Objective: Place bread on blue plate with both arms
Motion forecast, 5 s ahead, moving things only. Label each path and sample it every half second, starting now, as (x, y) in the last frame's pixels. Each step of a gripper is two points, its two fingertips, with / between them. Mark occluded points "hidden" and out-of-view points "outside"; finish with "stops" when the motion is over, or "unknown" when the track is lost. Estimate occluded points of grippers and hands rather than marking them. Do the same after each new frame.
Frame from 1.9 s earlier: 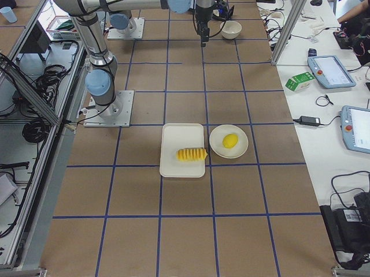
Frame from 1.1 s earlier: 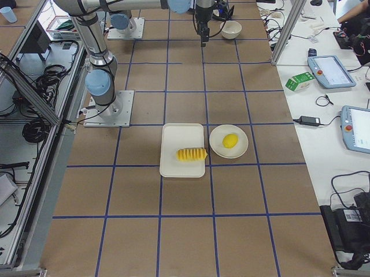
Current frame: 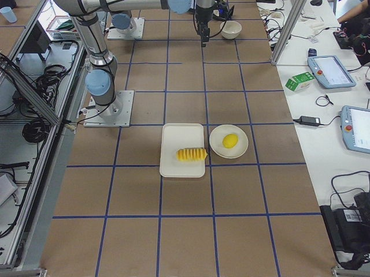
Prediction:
ridged yellow bread: (192, 154) (192, 154) (192, 154) (192, 154) (192, 154) (192, 154) (192, 154) (192, 154) (192, 154) (193, 147) (195, 131)
right gripper: (203, 47)/(203, 43) (203, 47)/(203, 43) (204, 48)/(204, 44) (205, 54)/(205, 49) (202, 83)/(203, 78) (195, 123)/(196, 116) (191, 146)/(192, 139) (192, 151)/(192, 144) (192, 156)/(191, 150) (193, 151)/(192, 145) (195, 134)/(194, 129)

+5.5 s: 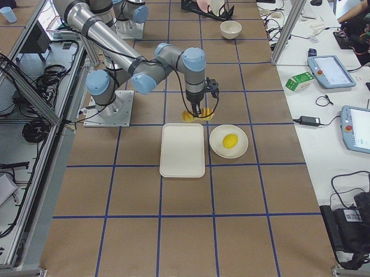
ridged yellow bread: (198, 115) (201, 102) (204, 89) (206, 80) (206, 76) (205, 71) (205, 68) (204, 67) (205, 62) (207, 57) (209, 52)
blue plate: hidden hidden hidden hidden hidden hidden (210, 50) (210, 58) (209, 62) stops
right gripper: (197, 117)/(197, 113) (200, 104)/(200, 99) (204, 91)/(204, 86) (205, 82)/(205, 78) (205, 77)/(205, 74) (205, 73)/(205, 69) (204, 70)/(205, 66) (204, 68)/(204, 64) (205, 64)/(205, 60) (206, 58)/(207, 55) (208, 53)/(208, 50)
left gripper: outside outside outside outside outside outside (201, 44)/(201, 47) (201, 51)/(201, 53) (200, 49)/(200, 52) (198, 41)/(198, 44) (195, 33)/(195, 37)

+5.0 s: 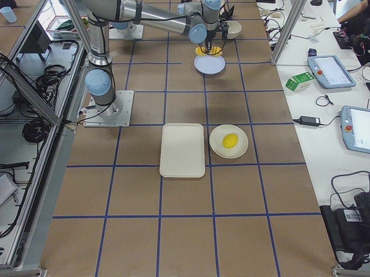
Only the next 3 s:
ridged yellow bread: (209, 51) (210, 56) (208, 64) stops
right gripper: (208, 53)/(208, 50) (210, 58)/(210, 54) (208, 63)/(209, 60) (211, 62)/(213, 58) (212, 57)/(214, 53) (212, 50)/(213, 46) (211, 44)/(212, 40)
left gripper: (195, 33)/(195, 37) (196, 32)/(196, 35) (198, 33)/(198, 37) (200, 27)/(200, 30) outside outside outside

